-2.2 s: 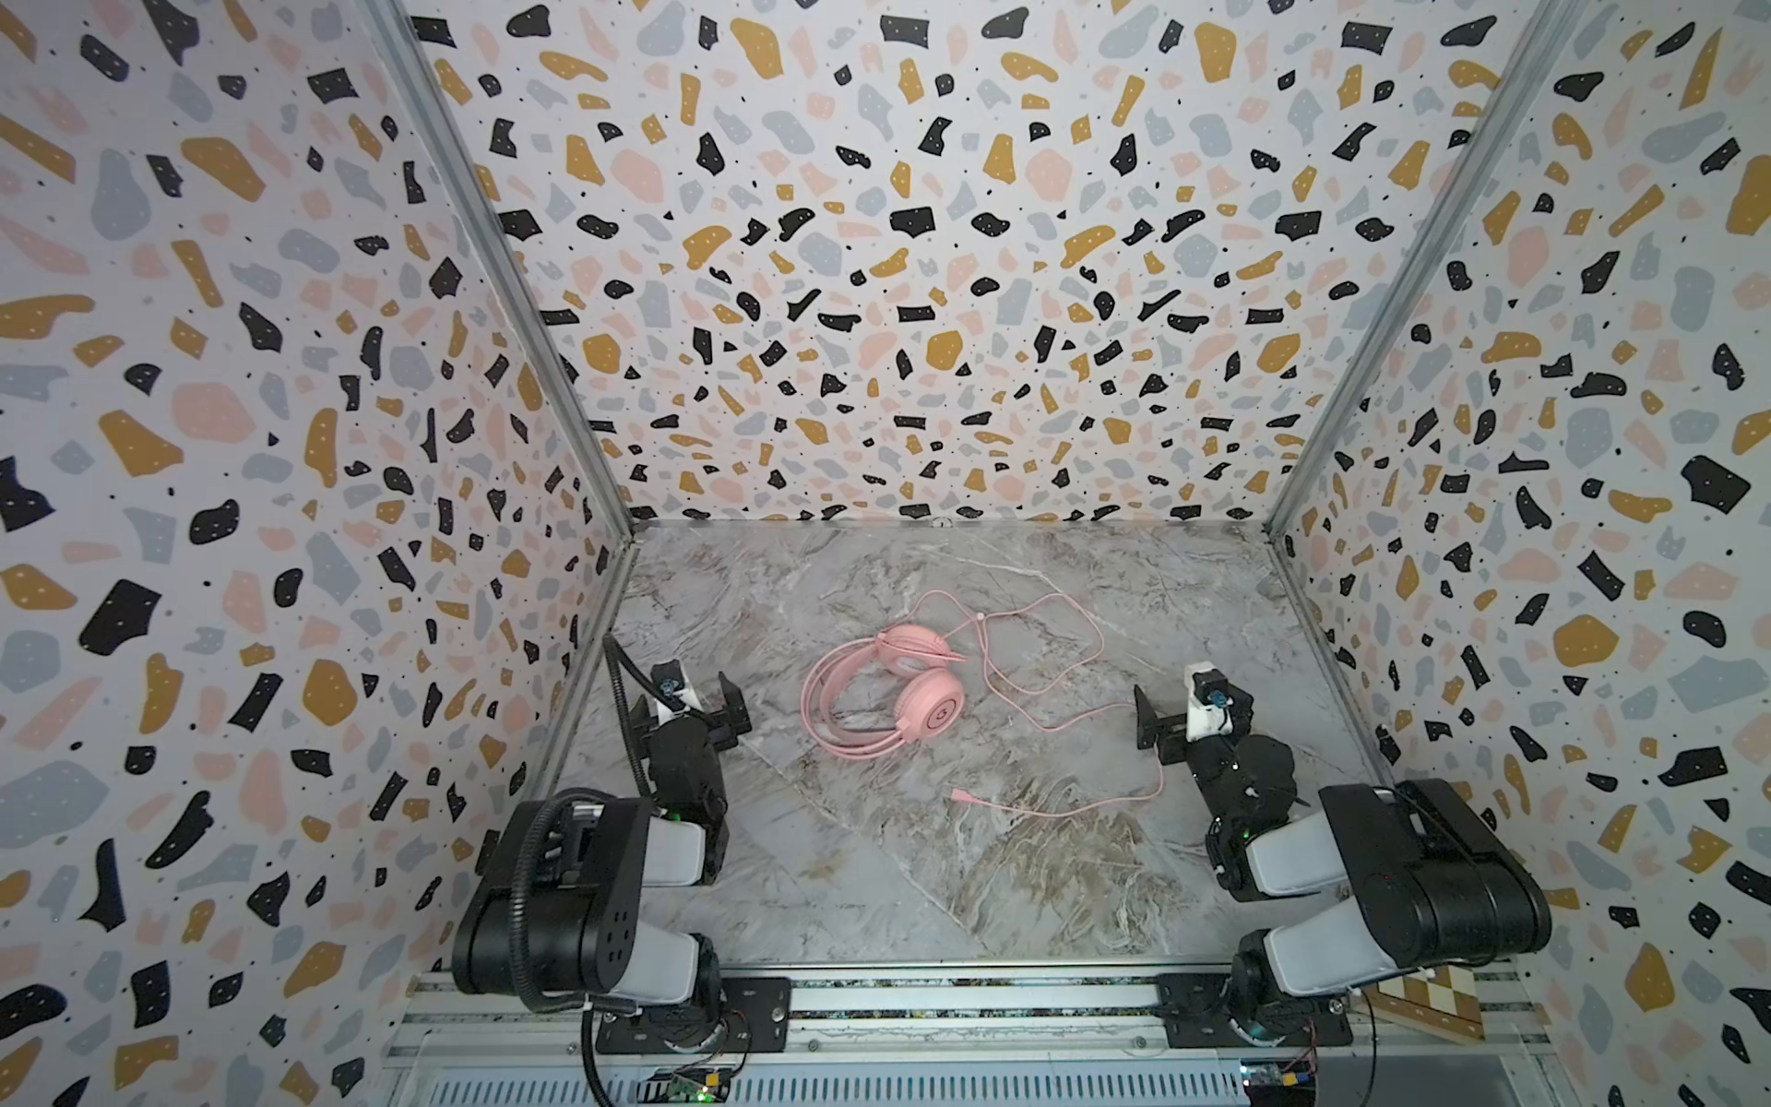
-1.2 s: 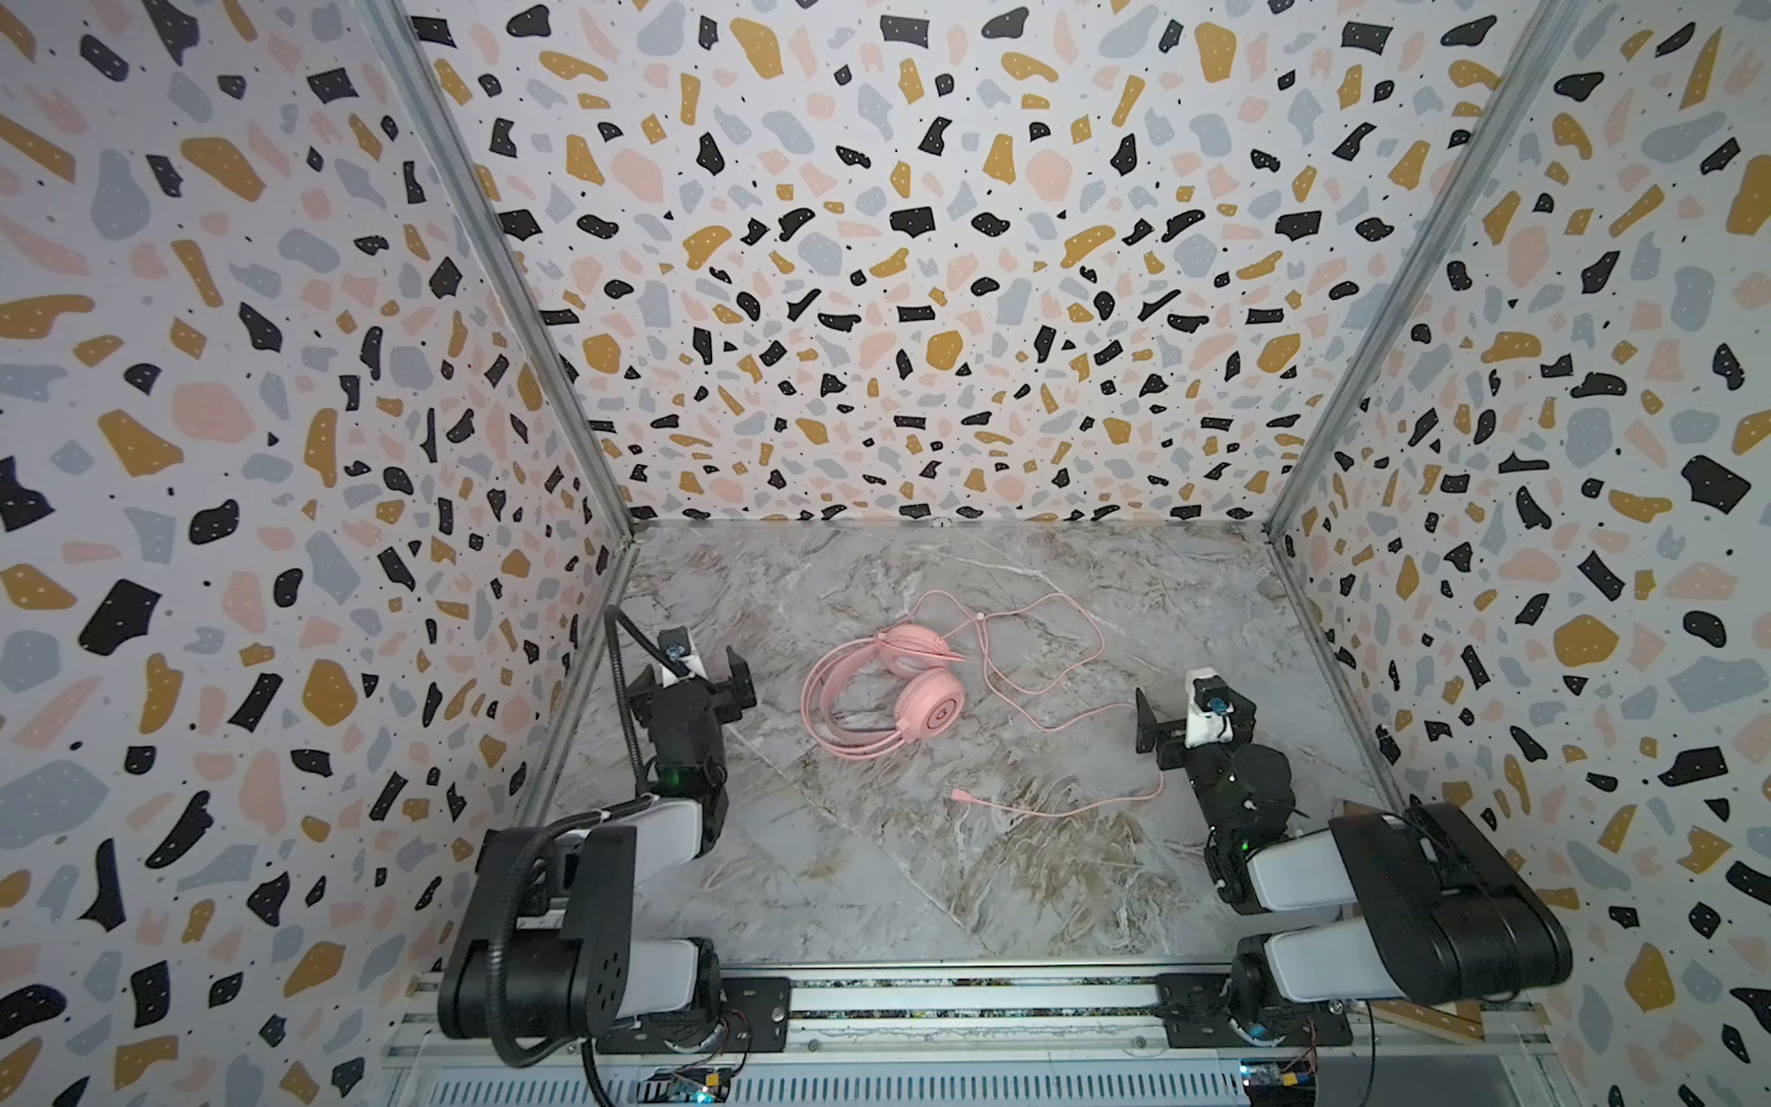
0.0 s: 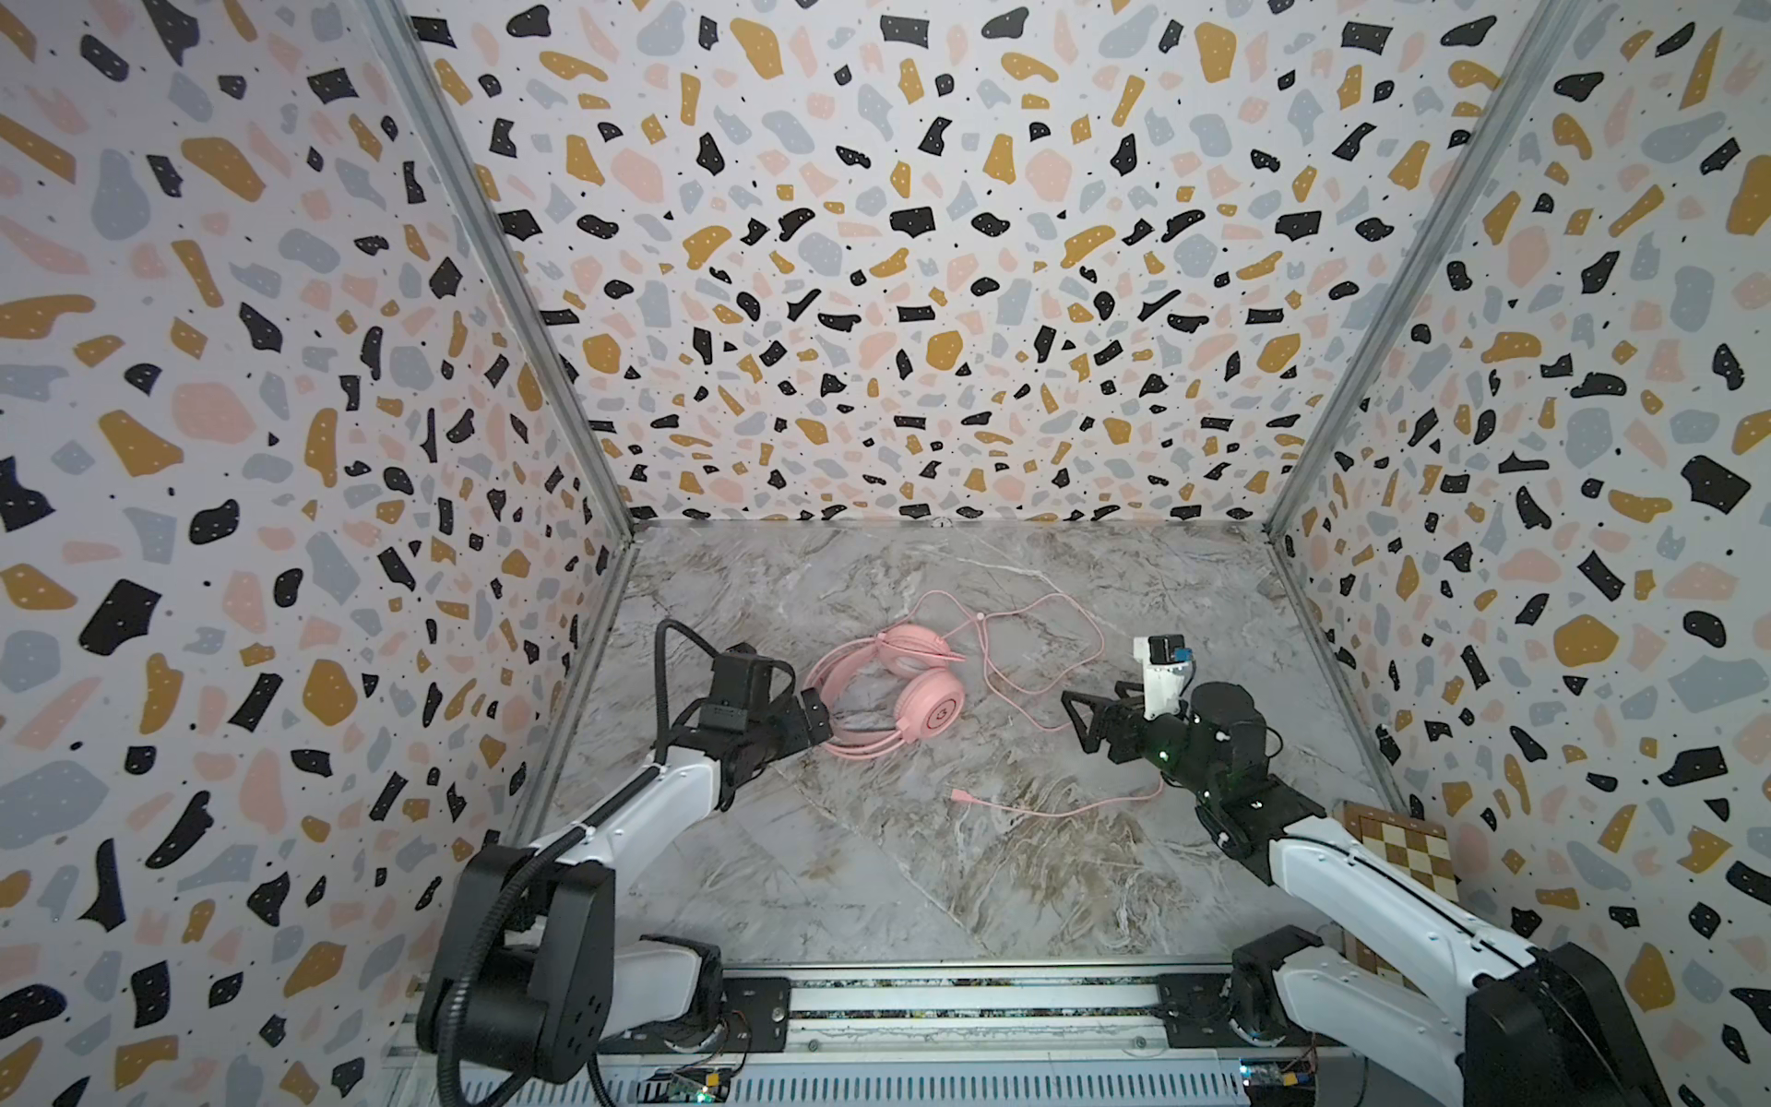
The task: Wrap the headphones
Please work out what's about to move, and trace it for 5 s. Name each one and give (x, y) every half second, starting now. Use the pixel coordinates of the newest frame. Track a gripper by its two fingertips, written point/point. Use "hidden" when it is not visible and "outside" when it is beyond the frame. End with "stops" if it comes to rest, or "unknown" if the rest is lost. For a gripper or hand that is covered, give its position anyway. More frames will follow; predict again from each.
pink wired headphones: (885, 692) (885, 692) (896, 692) (888, 695) (861, 639) (852, 607) (878, 611) (904, 607) (891, 592) (843, 592) (844, 594)
robot's left gripper: (761, 733)/(821, 708) (806, 723)/(862, 700) (821, 722)/(842, 714) (803, 686)/(804, 686) (748, 574)/(749, 574) (745, 539)/(746, 539) (796, 557)/(797, 558) (821, 540)/(822, 541) (803, 528)/(804, 528) (736, 545)/(736, 545) (737, 581)/(738, 581)
robot's right gripper: (1063, 697)/(1114, 688) (1052, 700)/(1102, 690) (1050, 703)/(1100, 692) (1048, 704)/(1098, 694) (1041, 704)/(1091, 689) (1000, 697)/(1041, 677) (947, 721)/(972, 682) (913, 697)/(924, 657) (924, 668)/(925, 661) (1015, 639)/(1016, 637) (983, 657)/(984, 654)

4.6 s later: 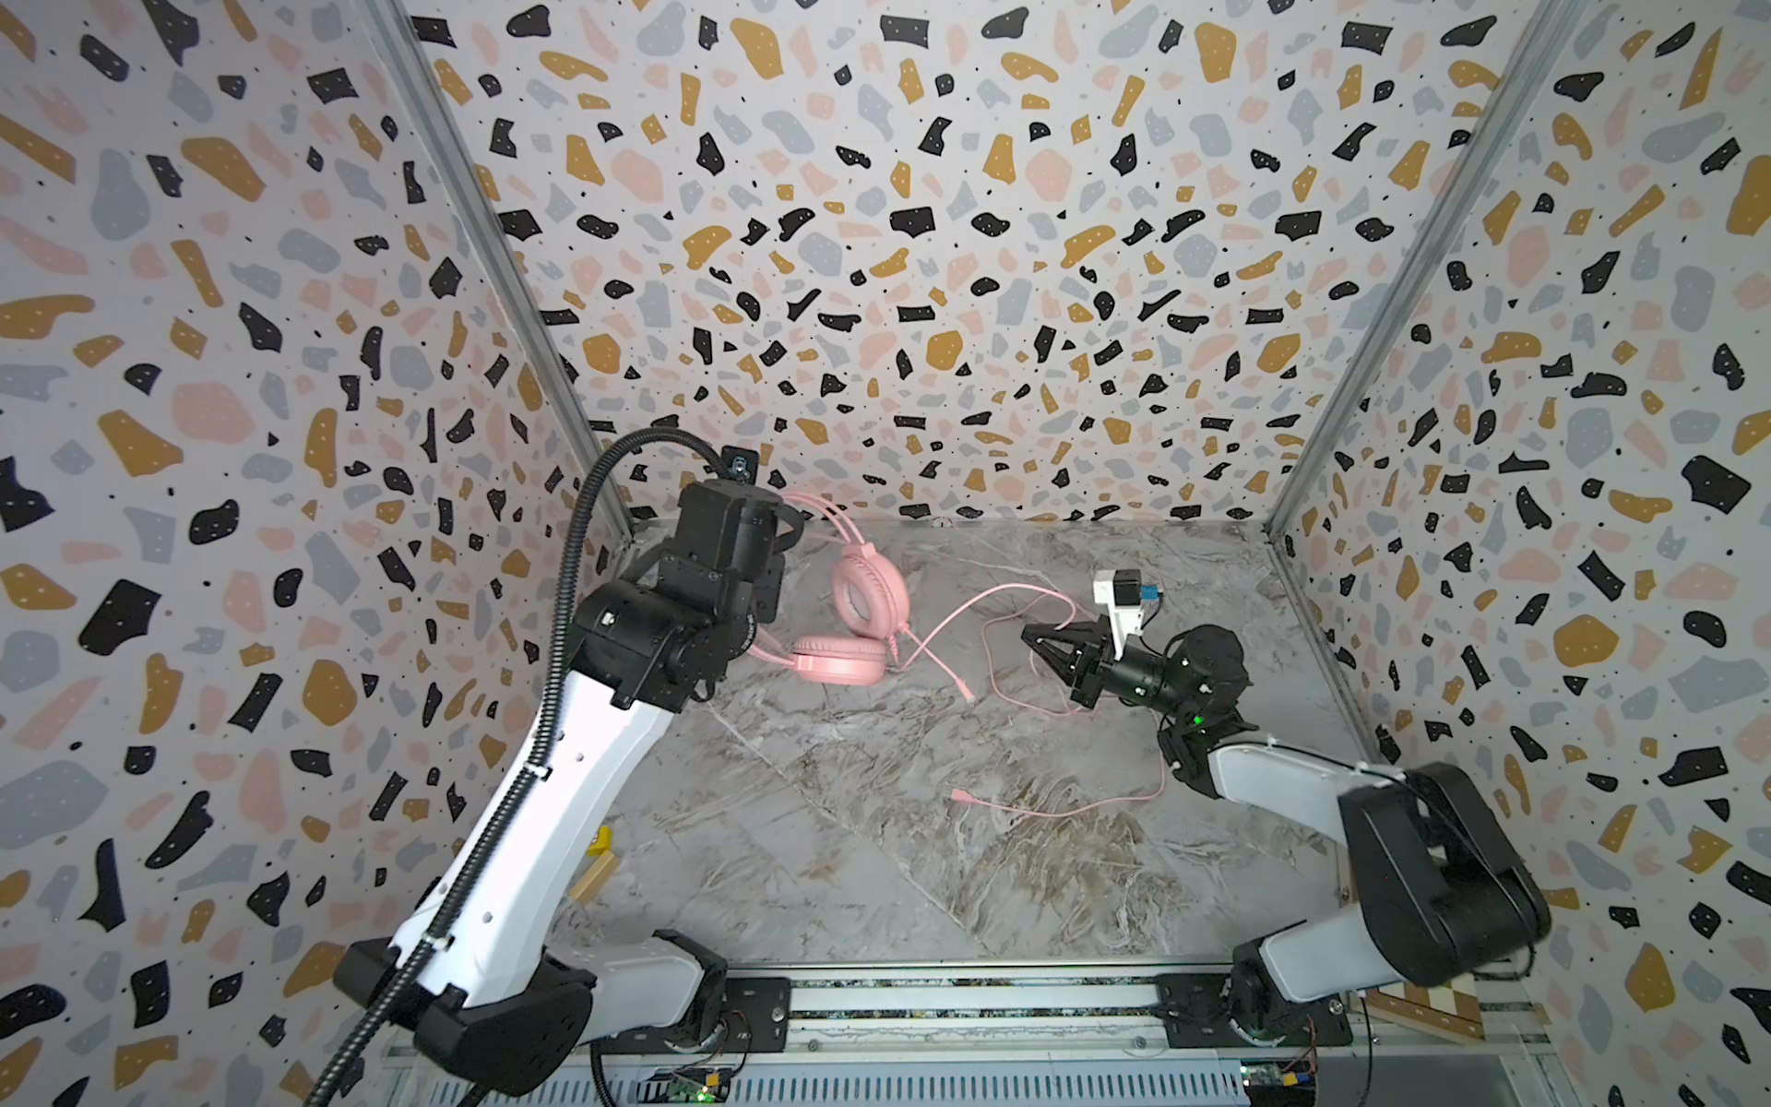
pink wired headphones: (833, 592) (847, 595) (863, 518) (869, 443) (891, 460) (860, 485) (873, 521) (870, 466) (896, 435) (913, 440) (941, 457)
robot's left gripper: (727, 554)/(728, 554) (745, 583)/(746, 583) (755, 535)/(756, 535) (769, 475)/(770, 475) (793, 491)/(793, 490) (766, 521)/(767, 521) (769, 547)/(770, 546) (763, 488)/(764, 488) (793, 466)/(794, 466) (822, 476)/(822, 475) (857, 489)/(858, 488)
robot's right gripper: (1022, 633)/(1023, 631) (970, 681)/(971, 678) (962, 726)/(963, 723) (952, 742)/(953, 740) (968, 709)/(970, 707) (927, 744)/(928, 742) (991, 729)/(993, 727) (1001, 752)/(1006, 747) (995, 727)/(1006, 712) (992, 741)/(1004, 718) (1005, 712)/(1015, 694)

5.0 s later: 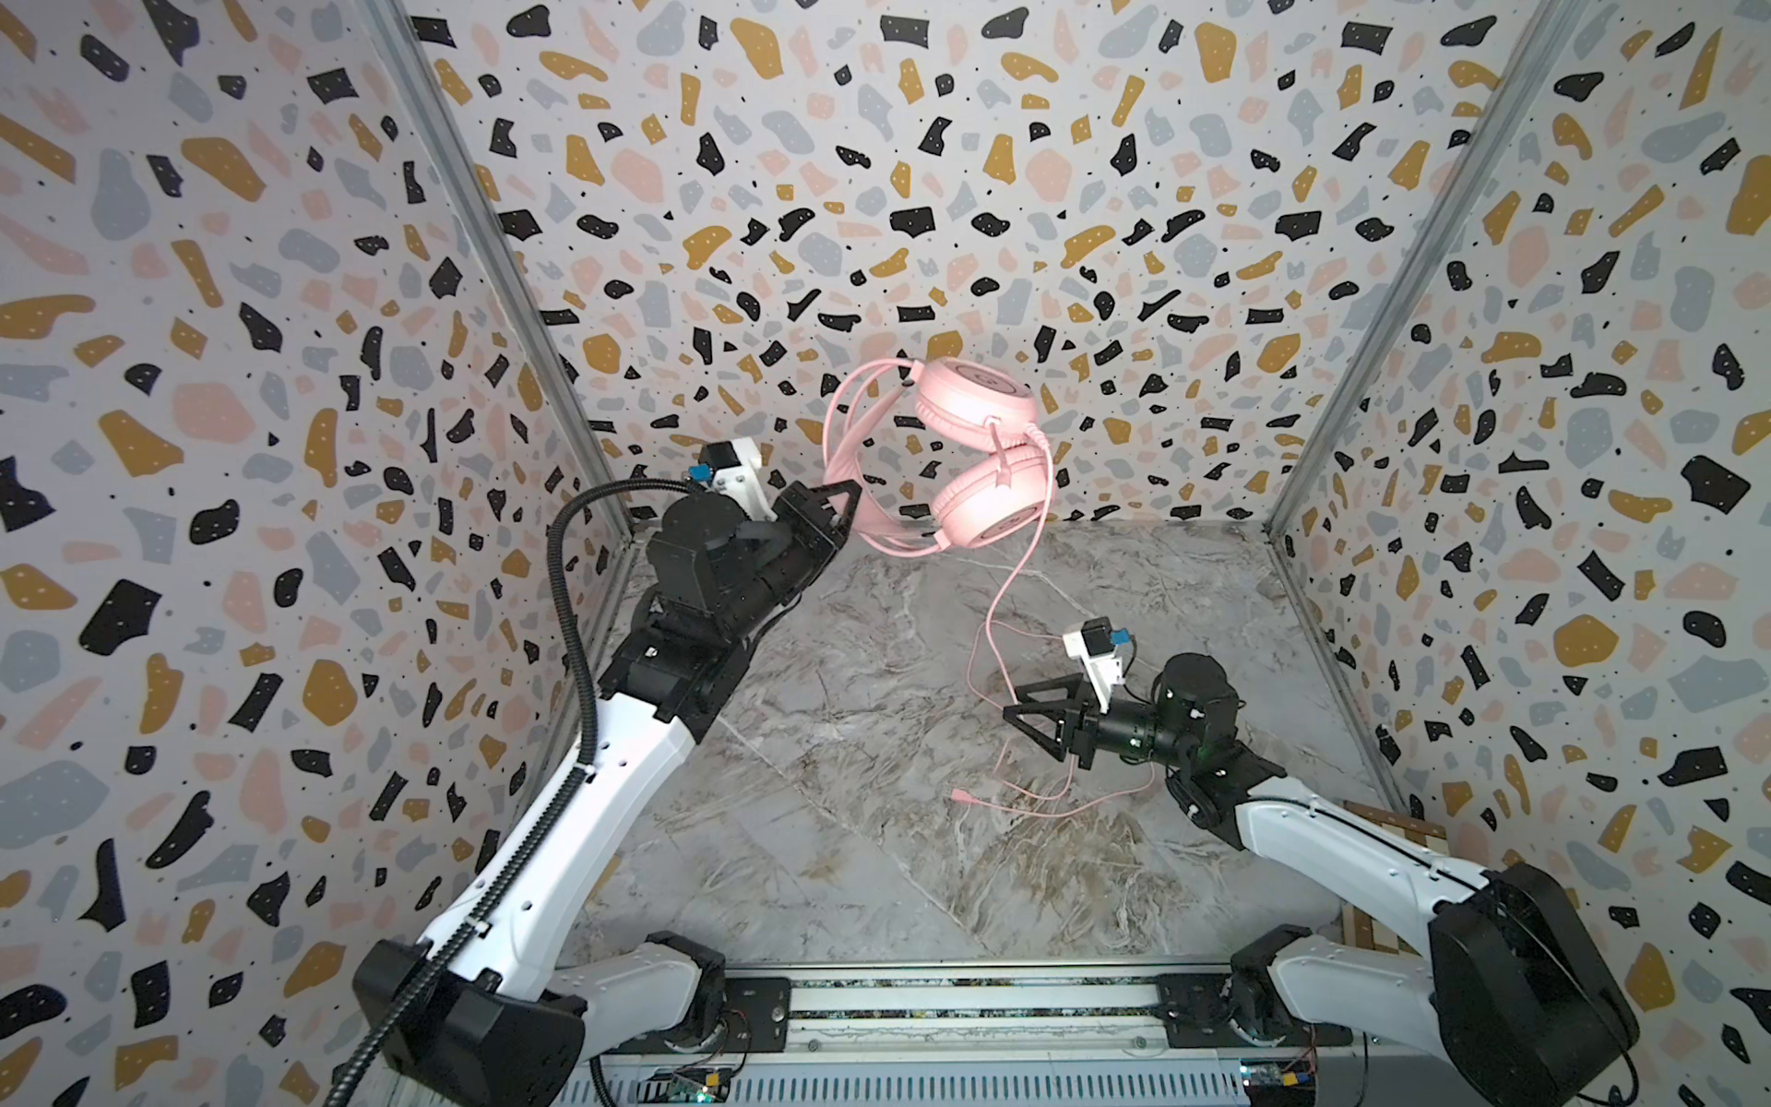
pink wired headphones: (941, 457) (957, 479) (974, 585) (952, 686) (927, 715) (886, 692) (811, 639) stops
robot's left gripper: (857, 489)/(858, 488) (883, 506)/(883, 506) (894, 572)/(894, 572) (865, 655)/(866, 655) (848, 681)/(848, 681) (806, 659)/(806, 659) (709, 630)/(710, 630) (721, 632)/(722, 632) stops
robot's right gripper: (1005, 712)/(1015, 694) (1009, 693)/(1010, 691) (1016, 664)/(1016, 663) (1028, 640)/(1029, 638) (1022, 648)/(1024, 646) (1003, 669)/(1017, 653) (1022, 740)/(1046, 725) (1040, 724)/(1067, 721) (1034, 736)/(1060, 739) (1029, 707)/(1048, 718) (1031, 711)/(1042, 724)

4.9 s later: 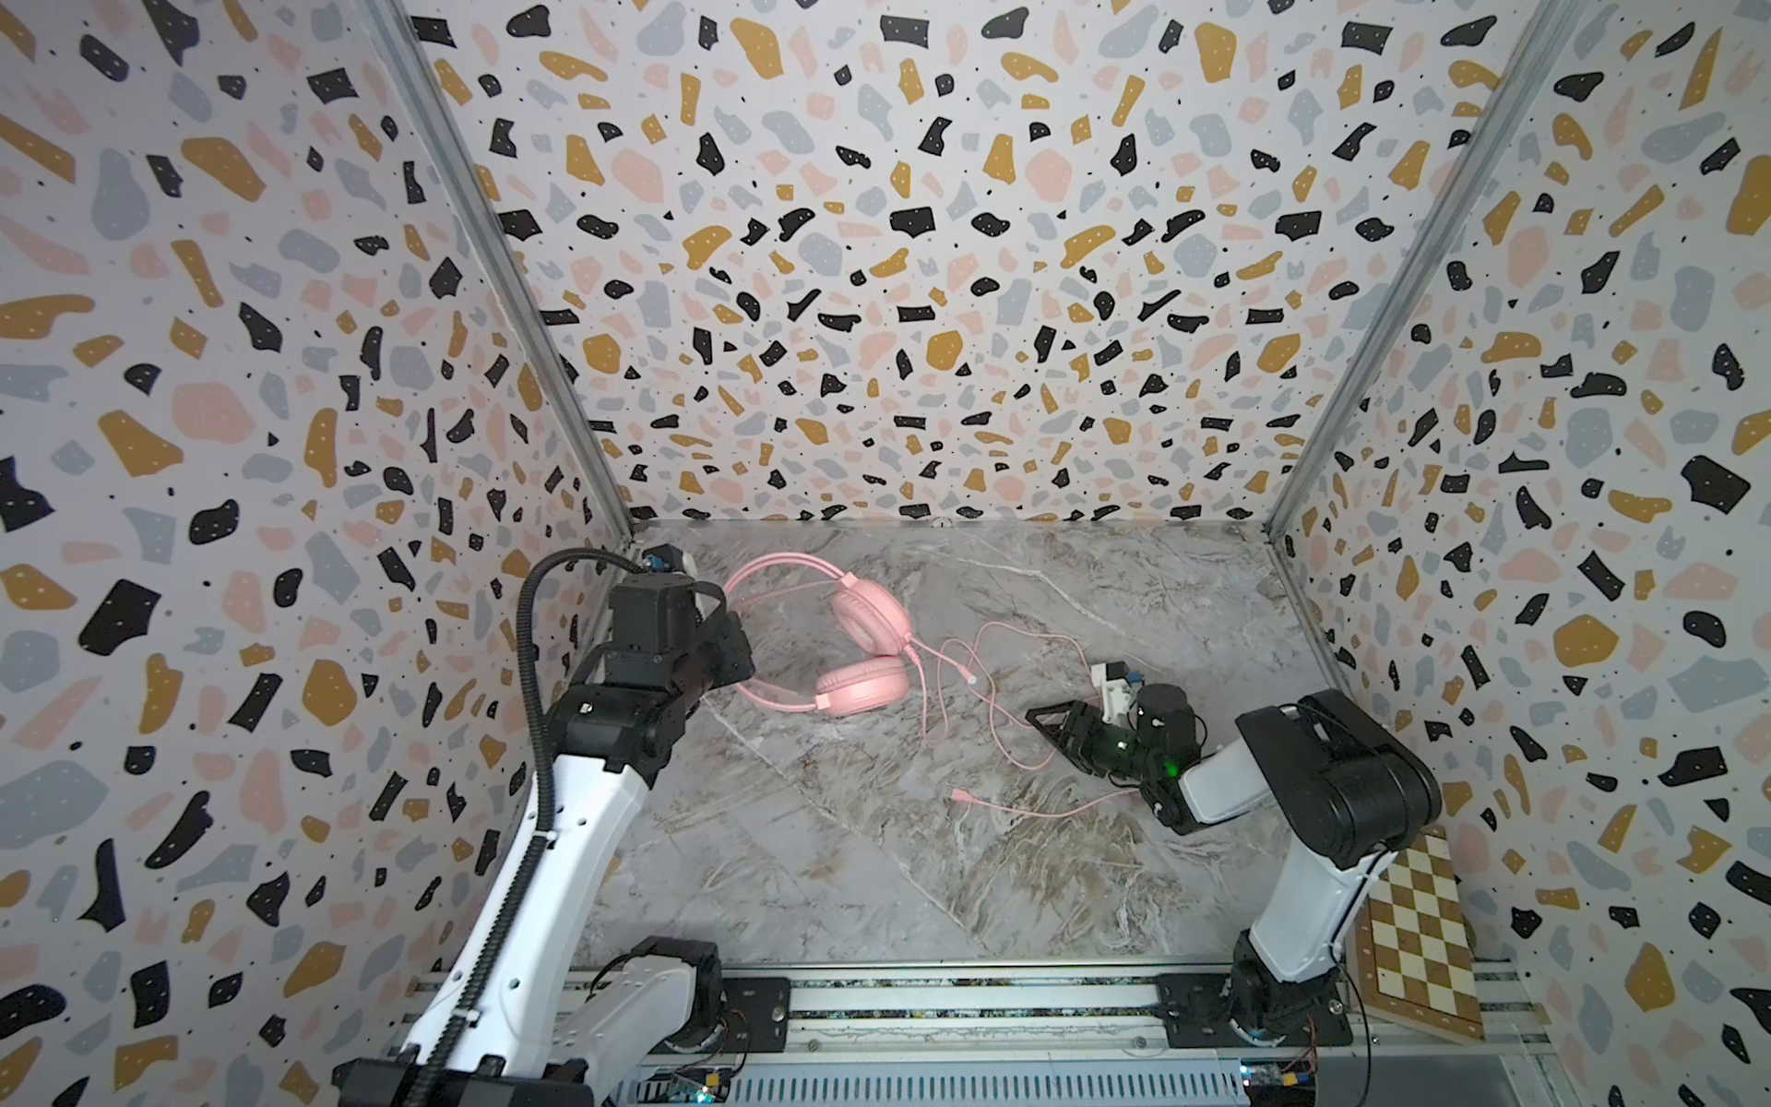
pink wired headphones: (822, 634) (829, 653) (856, 689) (858, 686) (858, 673) (853, 631) (852, 628) (844, 583) (848, 572) (888, 618) (919, 679)
robot's left gripper: (728, 632)/(728, 632) (738, 645)/(739, 644) (766, 670)/(767, 670) (772, 665)/(773, 665) (767, 654)/(768, 654) (759, 620)/(760, 620) (759, 617)/(759, 617) (757, 575)/(758, 575) (737, 591)/(737, 590) (799, 612)/(800, 612) (835, 636)/(836, 636)
robot's right gripper: (1029, 715)/(1044, 730) (1055, 644)/(1056, 645) (1148, 486)/(1149, 487) (1183, 545)/(1190, 547) (1116, 637)/(1156, 639) (1019, 750)/(1054, 737) (990, 748)/(1016, 731) (1008, 766)/(1009, 765) (979, 770)/(981, 769) (1008, 698)/(1010, 695) (1016, 644)/(1018, 641)

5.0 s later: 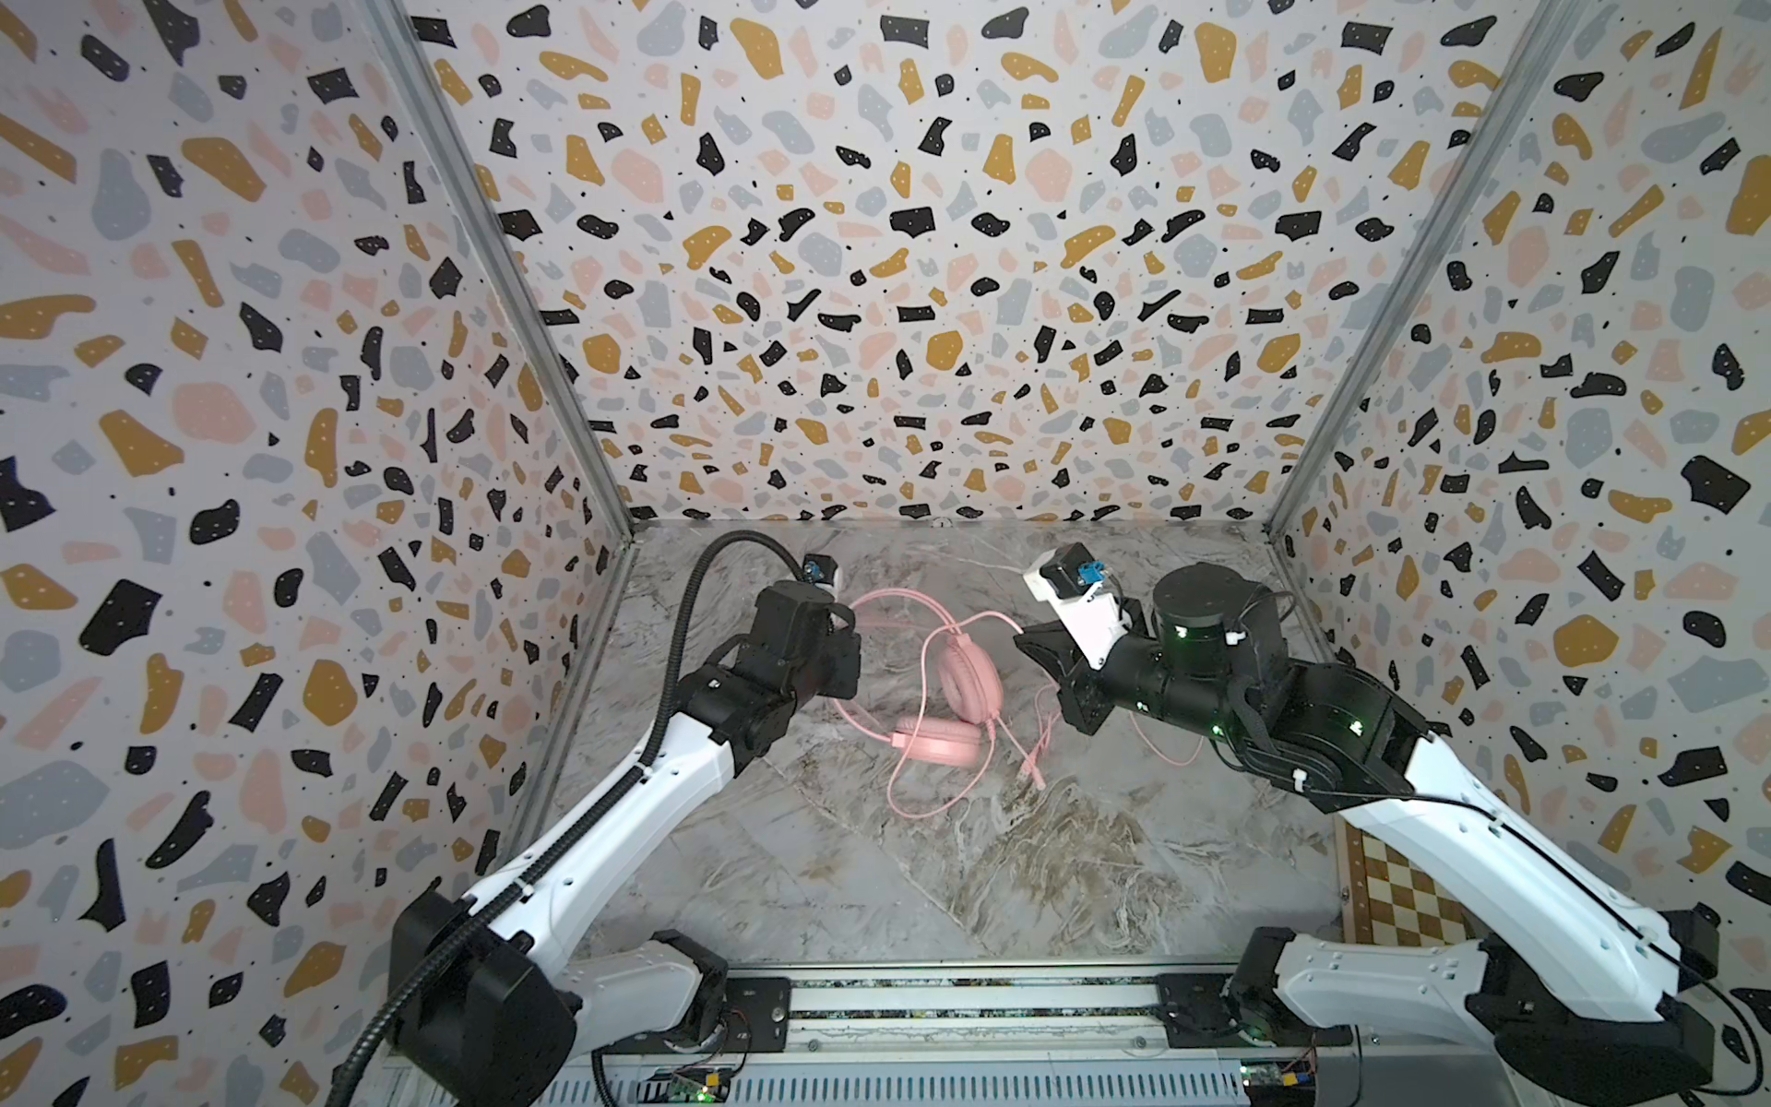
pink wired headphones: (921, 684) (956, 703) (972, 679) (964, 614) (957, 610) (951, 606) (952, 618) (966, 653) (956, 673) (924, 664) (933, 675)
robot's left gripper: (841, 639)/(841, 639) (885, 647)/(886, 647) (891, 623)/(891, 623) (864, 583)/(865, 583) (822, 579)/(822, 578) (837, 608)/(837, 608) (859, 636)/(860, 636) (872, 642)/(873, 642) (882, 653)/(883, 654) (833, 647)/(834, 647) (841, 653)/(842, 653)
robot's right gripper: (1015, 641)/(1017, 639) (1044, 611)/(1046, 609) (1054, 637)/(1056, 636) (1043, 668)/(1045, 667) (1037, 666)/(1038, 664) (992, 687)/(993, 686) (1005, 679)/(1007, 677) (1014, 665)/(1016, 663) (1013, 692)/(1014, 690) stops

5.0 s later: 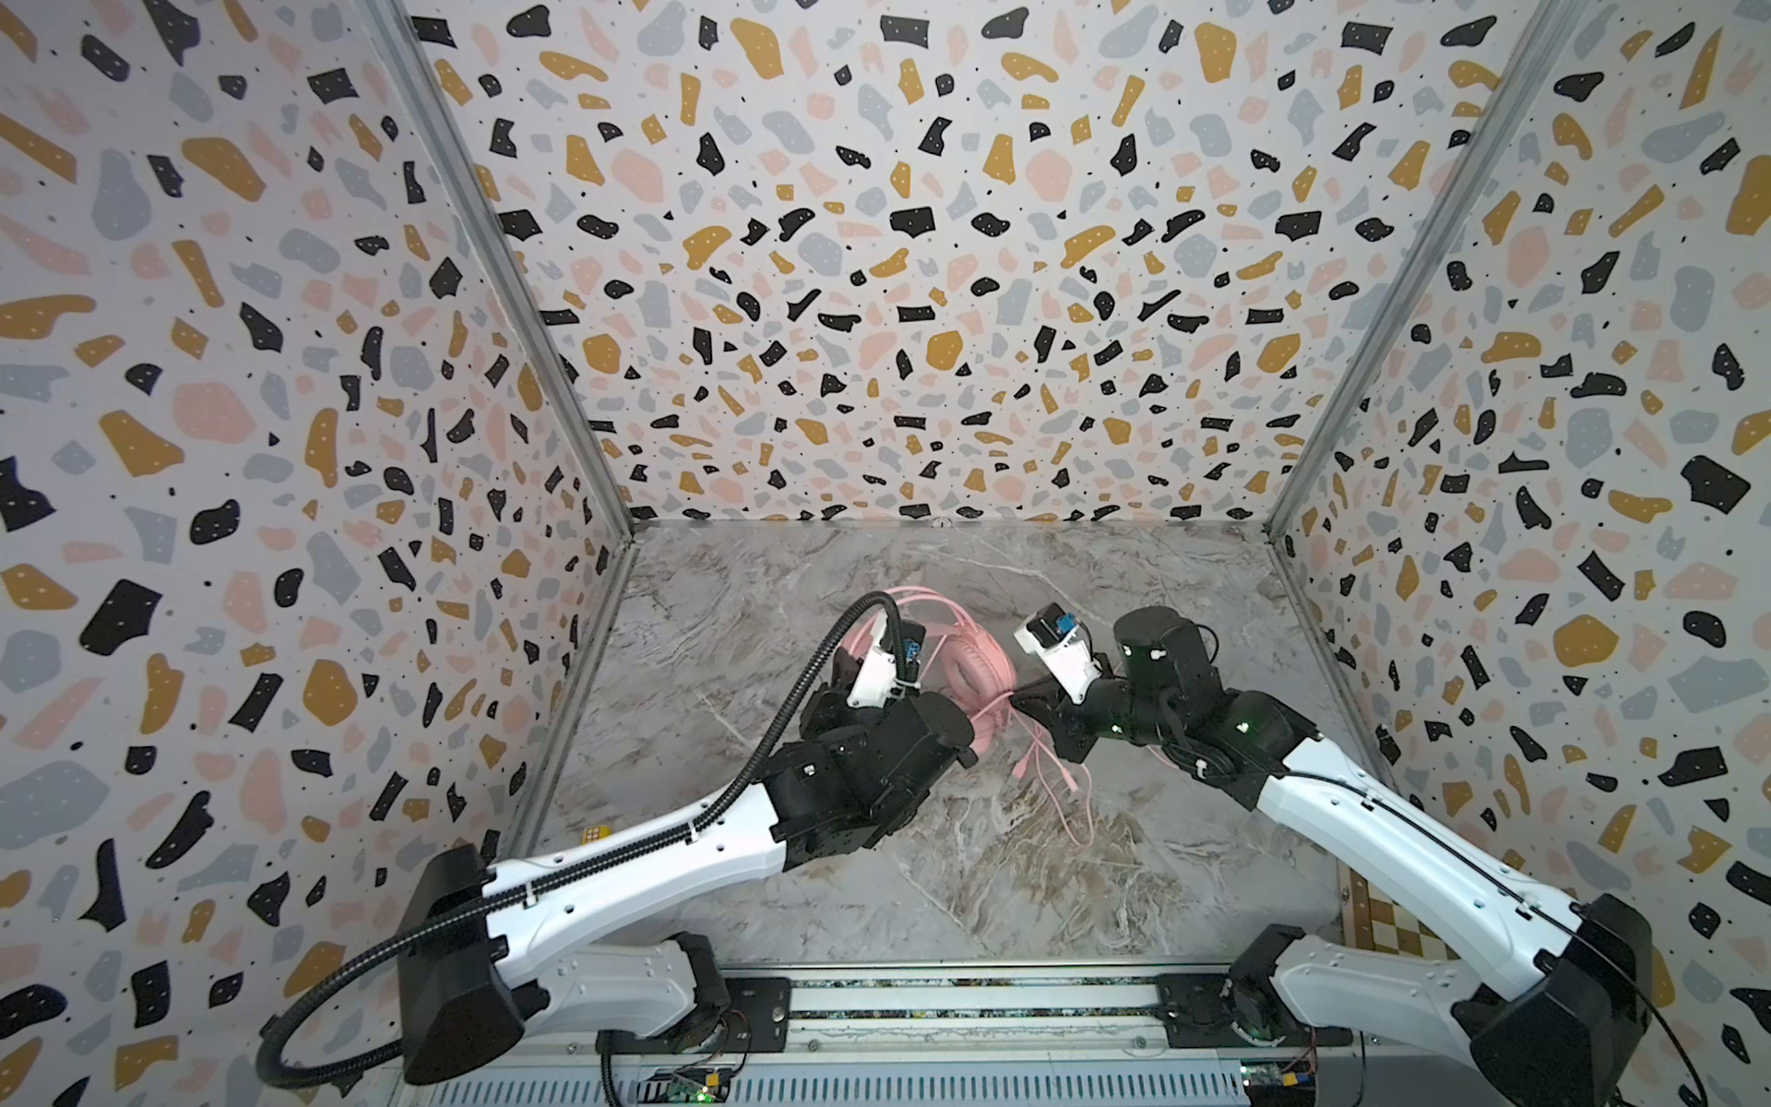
pink wired headphones: (933, 675) (952, 689) (974, 708) (951, 751) (927, 794) (906, 809) (896, 794) (896, 792) (896, 792) (899, 799) (920, 826)
robot's left gripper: (841, 653)/(842, 653) (869, 664)/(870, 664) (898, 675)/(899, 675) (901, 685)/(902, 685) (878, 738)/(879, 738) (858, 719)/(858, 720) (846, 712)/(847, 713) (847, 710)/(847, 711) (845, 710)/(846, 711) (851, 714)/(852, 715) (878, 736)/(879, 737)
robot's right gripper: (1014, 697)/(1016, 695) (1017, 689)/(1019, 686) (1009, 686)/(1010, 684) (1016, 675)/(1020, 668) (1049, 657)/(1055, 648) (1052, 710)/(1077, 697) (1053, 785)/(1083, 779) (1034, 810)/(1062, 799) (1044, 805)/(1047, 804) (1069, 692)/(1071, 691) (1106, 609)/(1108, 609)

